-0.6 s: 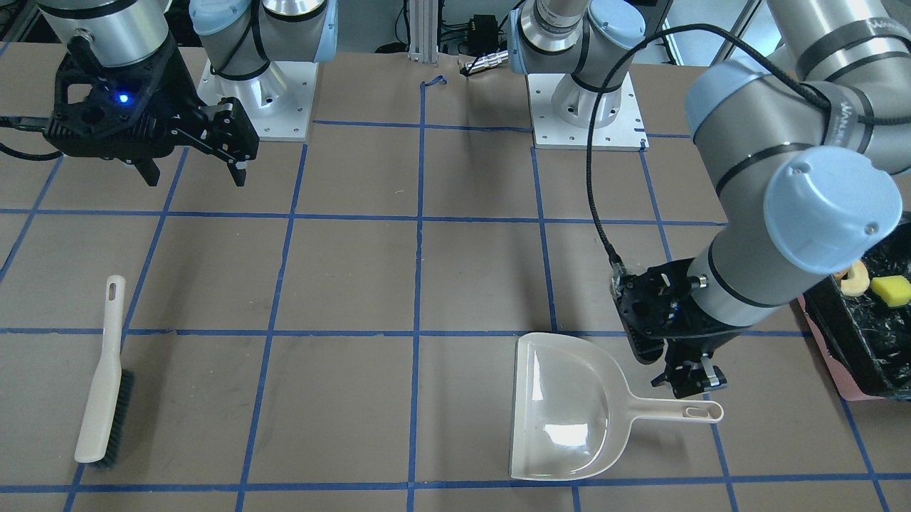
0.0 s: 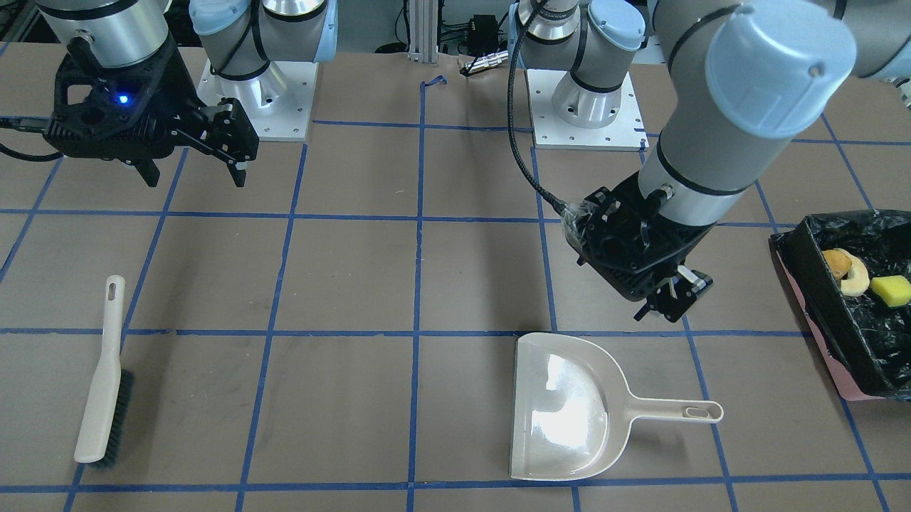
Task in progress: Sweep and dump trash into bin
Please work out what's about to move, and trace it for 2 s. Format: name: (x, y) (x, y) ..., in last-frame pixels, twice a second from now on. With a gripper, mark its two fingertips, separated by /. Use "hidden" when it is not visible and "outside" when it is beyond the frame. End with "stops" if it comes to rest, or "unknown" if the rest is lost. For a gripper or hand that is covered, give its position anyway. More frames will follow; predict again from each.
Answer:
robot's left gripper: (636, 314)/(586, 265) (654, 203)/(588, 169) (652, 169)/(585, 147) (647, 158)/(581, 138) (647, 156)/(579, 134)

